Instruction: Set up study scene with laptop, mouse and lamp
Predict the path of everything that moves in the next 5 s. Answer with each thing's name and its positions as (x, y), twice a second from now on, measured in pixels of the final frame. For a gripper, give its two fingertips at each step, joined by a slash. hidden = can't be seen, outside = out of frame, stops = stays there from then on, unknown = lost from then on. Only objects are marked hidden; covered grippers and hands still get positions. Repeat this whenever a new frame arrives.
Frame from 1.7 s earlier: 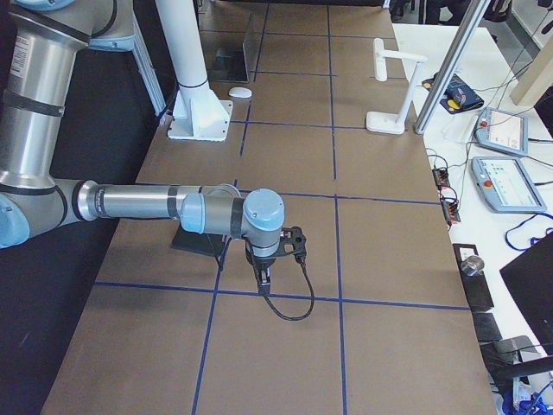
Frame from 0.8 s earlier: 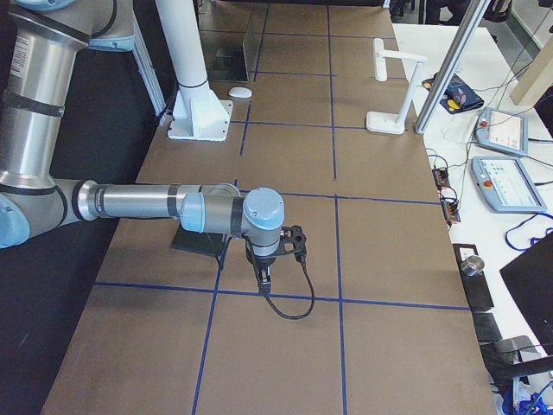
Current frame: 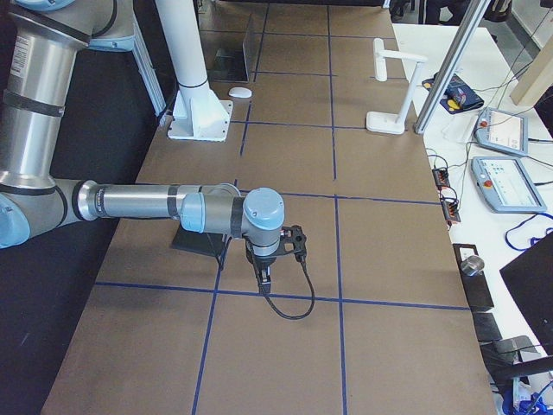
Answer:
grey laptop: (235, 57) (235, 57) (235, 57) (235, 57) (235, 57) (235, 57) (238, 57) (241, 57) (245, 56) (264, 62) (282, 68)
robot's left gripper: outside/(305, 1) (311, 12)/(302, 17) (306, 25)/(292, 26) (280, 29)/(263, 27) (261, 35)/(244, 30) (256, 41)/(240, 36) (254, 41)/(242, 38) (257, 36)/(256, 36) (264, 31)/(263, 31) (275, 31)/(274, 30) (297, 36)/(296, 36)

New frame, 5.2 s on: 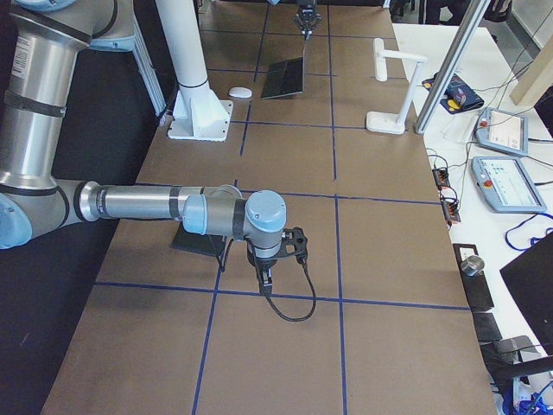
grey laptop: (288, 70) (314, 80) (331, 89) (337, 93) stops
robot's left gripper: (306, 42)/(305, 42) (333, 55)/(332, 55) (354, 67)/(353, 67) (358, 70)/(355, 71) (364, 59)/(347, 63) (345, 40)/(326, 44) (323, 29)/(307, 33) (307, 16)/(298, 23) (302, 15)/(293, 22) stops
robot's right gripper: (260, 261)/(264, 290) (260, 261)/(264, 291) (259, 261)/(263, 291) (259, 262)/(263, 292) (259, 262)/(263, 292) (260, 261)/(264, 291) (267, 249)/(272, 278) (271, 219)/(274, 246) (257, 210)/(256, 235) (235, 226)/(232, 250) (221, 243)/(219, 268)

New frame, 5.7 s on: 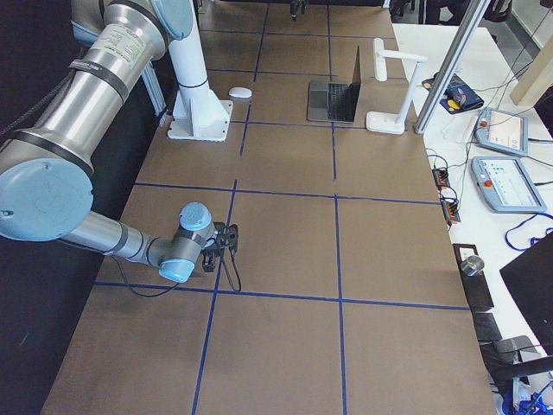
black mouse pad: (196, 239) (195, 237) (195, 231) (202, 221) (221, 204) (258, 175) (295, 145) (312, 137) (318, 139) (325, 141) (325, 141)
robot's right gripper: (215, 243)/(213, 266) (215, 244)/(214, 258) (216, 245)/(216, 245) (230, 225)/(230, 225) (259, 206)/(259, 207) (294, 173)/(294, 173) (316, 143)/(316, 144) (330, 137)/(330, 137) (338, 138)/(338, 139) (339, 140)/(337, 148) (336, 142)/(337, 157)

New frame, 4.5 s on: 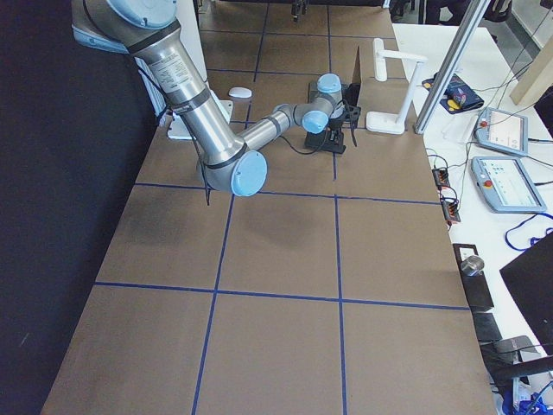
white computer mouse: (240, 93) (240, 93) (240, 93) (240, 93) (240, 93) (240, 93) (240, 93) (240, 93) (240, 93) (246, 91) (259, 95)
robot's left gripper: (304, 18)/(298, 25) (306, 23)/(300, 29) (292, 38)/(287, 45) (272, 55)/(268, 64) (247, 76)/(244, 84) (242, 87)/(239, 96) (244, 89)/(241, 99) (243, 90)/(240, 100) (243, 92)/(241, 99) (246, 90)/(244, 97) (261, 93)/(259, 99)
robot's right gripper: (339, 140)/(337, 148) (336, 142)/(337, 157) (325, 164)/(331, 182) (296, 217)/(308, 241) (275, 243)/(287, 270) (272, 246)/(283, 273) (270, 246)/(281, 273) (270, 247)/(281, 274) (269, 247)/(280, 274) stops

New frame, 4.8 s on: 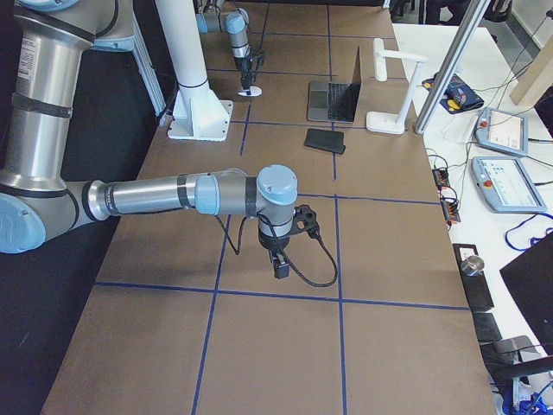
white computer mouse: (250, 91) (278, 105) (299, 120) (319, 136) (326, 141) stops
robot's left gripper: (254, 91)/(253, 97) (277, 102)/(277, 109) (307, 123)/(308, 131) (325, 135)/(327, 143) (329, 128)/(332, 140) (324, 118)/(326, 129) (307, 88)/(305, 97) (303, 53)/(297, 62) (309, 19)/(303, 27) outside/(298, 3) outside
robot's right gripper: (268, 249)/(278, 276) (266, 252)/(275, 279) (265, 253)/(274, 281) (265, 251)/(275, 279) (265, 251)/(275, 279) (265, 252)/(274, 280) (263, 256)/(272, 284) (258, 262)/(265, 291) stops

